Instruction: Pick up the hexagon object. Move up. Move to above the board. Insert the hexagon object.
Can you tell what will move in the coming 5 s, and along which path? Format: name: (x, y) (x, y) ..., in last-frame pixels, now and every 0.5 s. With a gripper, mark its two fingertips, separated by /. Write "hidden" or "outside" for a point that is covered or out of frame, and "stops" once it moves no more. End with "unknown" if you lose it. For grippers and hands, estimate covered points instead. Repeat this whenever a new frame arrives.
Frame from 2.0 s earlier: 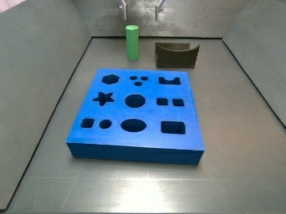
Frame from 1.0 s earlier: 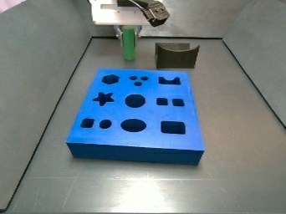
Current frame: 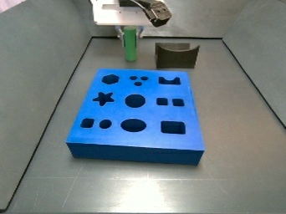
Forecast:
green hexagonal peg: (130, 43) (133, 43) (132, 40) (137, 34) (142, 28) (145, 24) (147, 20) (148, 18) (149, 15) (150, 12) (150, 9)
gripper: (136, 49)/(125, 48) (138, 48)/(127, 48) (138, 45)/(127, 44) (144, 39)/(132, 39) (149, 33)/(137, 34) (152, 29)/(139, 30) (153, 26)/(141, 27) (155, 23)/(142, 24) (156, 20)/(143, 20) (156, 17)/(143, 18) (157, 13)/(144, 14)

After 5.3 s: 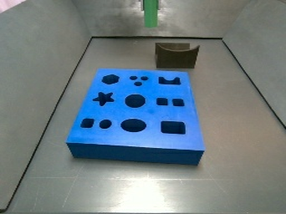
green hexagonal peg: (151, 7) (149, 4) (147, 1) hidden hidden hidden hidden (125, 0) (113, 5) (112, 23) (112, 40)
gripper: (157, 11)/(144, 12) (158, 8)/(144, 9) outside outside outside outside outside outside outside (127, 33)/(109, 30) (120, 53)/(103, 51)

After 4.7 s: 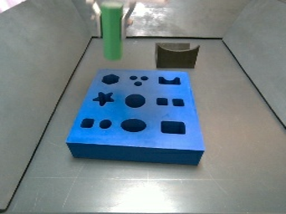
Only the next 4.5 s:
green hexagonal peg: (112, 31) (111, 47) (110, 56) (108, 59) (104, 59) (105, 60) (110, 63) (115, 65) (114, 69) (117, 69)
gripper: (121, 42)/(103, 39) (120, 55)/(103, 53) (118, 64)/(102, 62) (116, 67)/(100, 65) (112, 67)/(96, 65) (113, 67)/(97, 65) (111, 72)/(96, 70) (122, 73)/(107, 72) (122, 76)/(107, 74) (125, 76)/(111, 75)

